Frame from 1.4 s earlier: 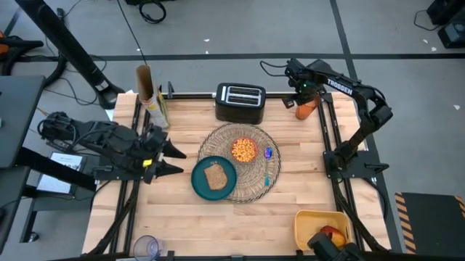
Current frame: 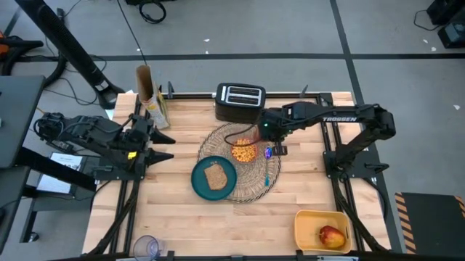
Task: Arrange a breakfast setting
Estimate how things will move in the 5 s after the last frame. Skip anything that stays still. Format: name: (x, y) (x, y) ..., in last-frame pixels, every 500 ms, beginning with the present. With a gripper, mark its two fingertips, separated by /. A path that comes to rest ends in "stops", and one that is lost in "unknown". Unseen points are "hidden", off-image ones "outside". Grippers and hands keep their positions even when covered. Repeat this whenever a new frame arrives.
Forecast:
robot's left gripper: (176, 143)/(174, 156) (176, 141)/(174, 154) (176, 141)/(174, 154) (176, 139)/(175, 152) (180, 136)/(178, 152) (178, 135)/(175, 151) (178, 135)/(175, 151) (178, 135)/(175, 151) (178, 135)/(175, 151) (181, 143)/(181, 158) (178, 173)/(182, 185)
robot's right gripper: (269, 137)/(269, 137) (265, 139)/(265, 139) (265, 141)/(264, 136) (263, 138)/(262, 130) (251, 166)/(248, 159) (250, 167)/(248, 162) (247, 166)/(246, 164) (245, 166)/(245, 165) (245, 169)/(245, 167) (254, 171)/(253, 165) (278, 197)/(279, 190)

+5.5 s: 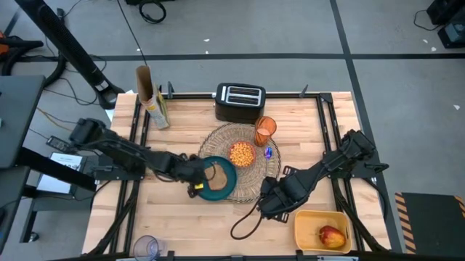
red apple: (332, 236) (332, 236) (332, 236) (332, 236) hidden hidden hidden (332, 236) (332, 235) (286, 207) (234, 156)
robot's left gripper: (195, 172)/(201, 183) (192, 177)/(197, 189) (191, 168)/(196, 181) (207, 148)/(213, 159) (211, 147)/(218, 158) (211, 148)/(218, 158) (211, 148)/(218, 158) (211, 148)/(218, 158) (208, 143)/(214, 154) (198, 127)/(201, 138) (189, 122)/(190, 134)
robot's right gripper: (282, 200)/(284, 191) (280, 193)/(282, 184) (274, 174)/(277, 166) (299, 205)/(302, 192) (318, 249)/(316, 229) (318, 242)/(317, 229) (318, 240)/(316, 233) (321, 240)/(321, 238) (323, 238)/(323, 238) (279, 206)/(279, 206) (221, 149)/(221, 149)

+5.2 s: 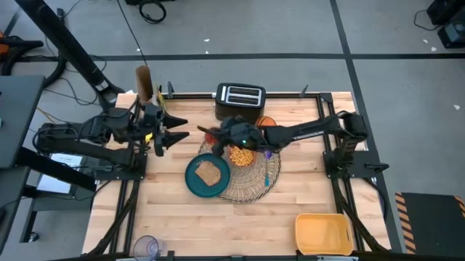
red apple: (213, 136) (214, 126) (214, 131) hidden hidden hidden (217, 136) stops
robot's left gripper: (188, 122)/(189, 134) (185, 120)/(186, 132) (186, 122)/(186, 135) (186, 125)/(186, 138) (186, 126)/(185, 139) (182, 123)/(181, 138) (189, 127)/(190, 139) (179, 133)/(179, 134) (186, 139)/(186, 141) (181, 144)/(181, 147) (181, 151)/(181, 153)
robot's right gripper: (211, 132)/(212, 132) (211, 120)/(211, 120) (211, 127)/(212, 127) (214, 128)/(214, 128) (216, 128)/(216, 128) (214, 129)/(217, 127) (215, 123)/(218, 120) (228, 147)/(228, 147) (262, 145)/(262, 143) (288, 142)/(288, 141) (298, 143)/(297, 142)

